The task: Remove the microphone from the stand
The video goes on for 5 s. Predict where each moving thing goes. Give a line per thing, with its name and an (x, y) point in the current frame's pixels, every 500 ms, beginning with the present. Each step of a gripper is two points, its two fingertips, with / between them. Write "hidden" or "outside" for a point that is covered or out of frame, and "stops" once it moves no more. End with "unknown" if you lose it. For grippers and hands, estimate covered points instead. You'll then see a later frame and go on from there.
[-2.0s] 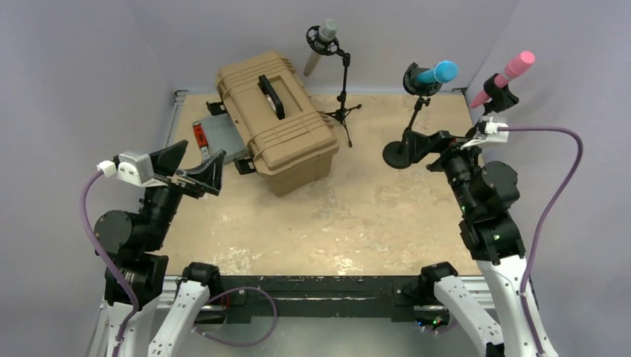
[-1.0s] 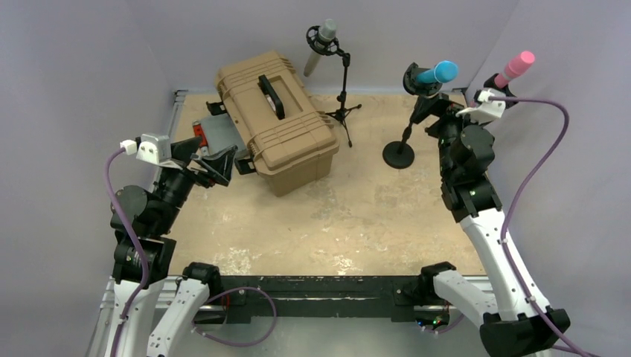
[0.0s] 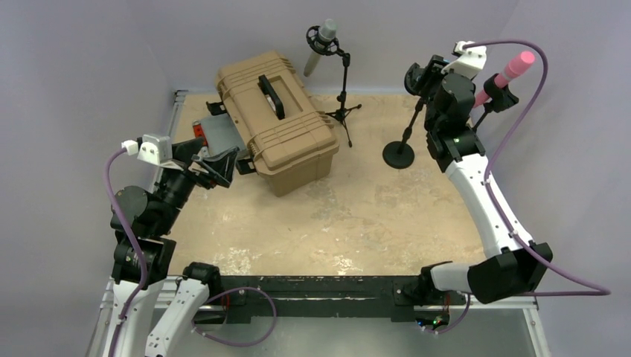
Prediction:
blue microphone: (436, 74) (456, 69) (449, 89) (374, 156) (334, 213) (312, 224) (303, 223) (296, 220) (287, 214) stops
robot's right gripper: (431, 68)/(448, 73) (465, 57)/(484, 64) (446, 86)/(464, 87) (374, 154)/(386, 150) (336, 206)/(345, 202) (303, 213)/(311, 213) (303, 203)/(310, 208) (304, 199)/(314, 207) (311, 195)/(324, 202) (372, 159)/(389, 166) (410, 111)/(427, 118)

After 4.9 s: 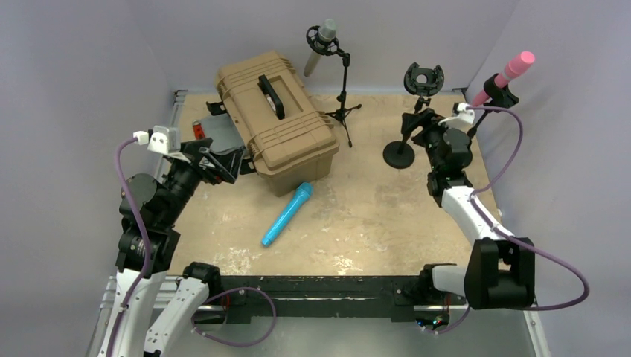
robot's left gripper: (212, 138)/(243, 145) (213, 139)/(244, 146) (214, 141)/(245, 147) (215, 141)/(245, 148) (215, 141)/(246, 147) (219, 140)/(250, 147) (222, 140)/(252, 147) stops
robot's right gripper: (405, 114)/(423, 121) (406, 108)/(422, 113) (420, 94)/(432, 100) (417, 97)/(425, 103) (421, 96)/(425, 99) (420, 99)/(425, 101) (415, 106)/(420, 108) (417, 108)/(422, 111) (413, 113)/(419, 116) (406, 127)/(423, 134) (405, 121)/(420, 127)

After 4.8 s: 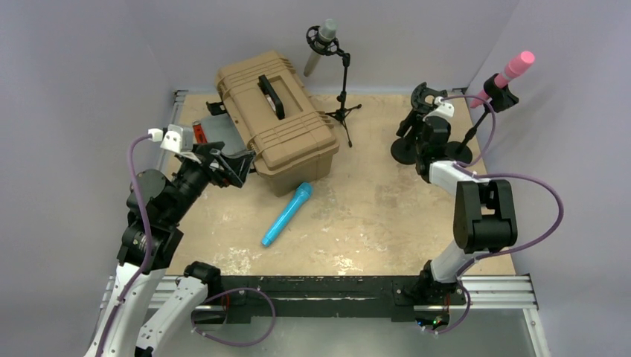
black round-base stand with shock mount: (419, 124) (414, 123) (420, 130) (445, 161) (484, 196) (479, 199) (465, 197) (459, 197) (454, 198) stops
robot's right gripper: (403, 122)/(419, 128) (414, 123)/(419, 124) (411, 134)/(416, 136) (440, 169)/(444, 174) (482, 193)/(484, 200) (480, 186)/(489, 214) (449, 167)/(466, 195) (397, 171)/(419, 194) (362, 156)/(391, 162) (341, 97)/(368, 98) (334, 85)/(352, 85)

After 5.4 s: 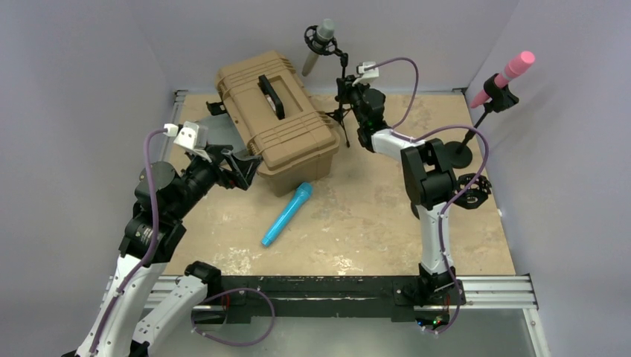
silver microphone: (317, 47) (336, 55) (354, 86) (361, 106) (362, 110) (362, 110) (362, 110) (362, 110) (398, 86) (363, 118) (312, 193)
black tripod stand with shock mount: (335, 84) (350, 96) (369, 126) (374, 144) stops
robot's right gripper: (338, 78)/(342, 78) (350, 87)/(351, 87) (374, 123)/(376, 122) (381, 141)/(384, 140) (386, 146)/(405, 144) (384, 98)/(405, 96) (366, 87)/(379, 86) (367, 84)/(380, 83) (409, 57)/(425, 56) (386, 76)/(398, 67) (300, 179)/(305, 174)

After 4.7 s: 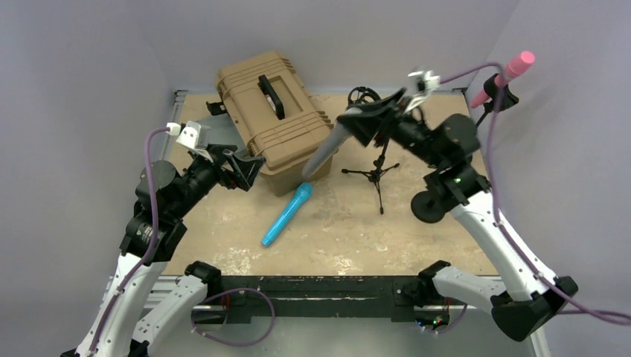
silver microphone: (332, 142) (298, 229) (293, 224) (291, 226) stops
robot's left gripper: (238, 146)/(264, 157) (236, 146)/(263, 156) (236, 146)/(263, 156) (236, 146)/(262, 157) (236, 146)/(263, 156) (237, 146)/(264, 156) (241, 147)/(269, 158) (291, 165)/(312, 181) (344, 187)/(366, 201) (350, 169)/(376, 178) (364, 157)/(379, 165)
robot's right gripper: (340, 115)/(347, 107) (301, 192)/(307, 191) (307, 190)/(313, 195) (304, 191)/(310, 197) (305, 193)/(314, 200) (307, 194)/(318, 201) (309, 195)/(324, 193) (345, 159)/(363, 152) (390, 154)/(409, 151) (425, 159)/(441, 158) (414, 161)/(431, 161)

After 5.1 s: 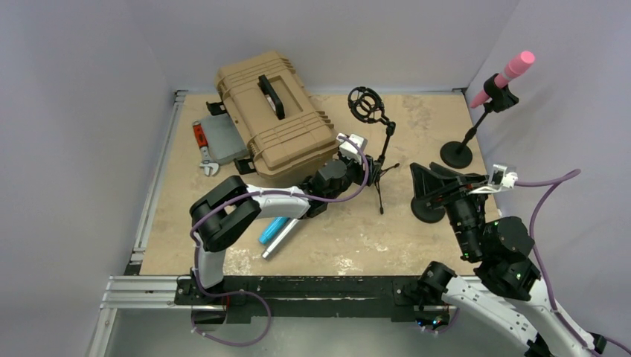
robot's left gripper: (365, 157)/(379, 163) (368, 159)/(380, 164) (376, 161)/(380, 163) (374, 164)/(378, 165) (372, 163)/(375, 162) (361, 166)/(375, 167) (363, 173)/(376, 181) (368, 170)/(378, 178) (372, 170)/(376, 173) stops

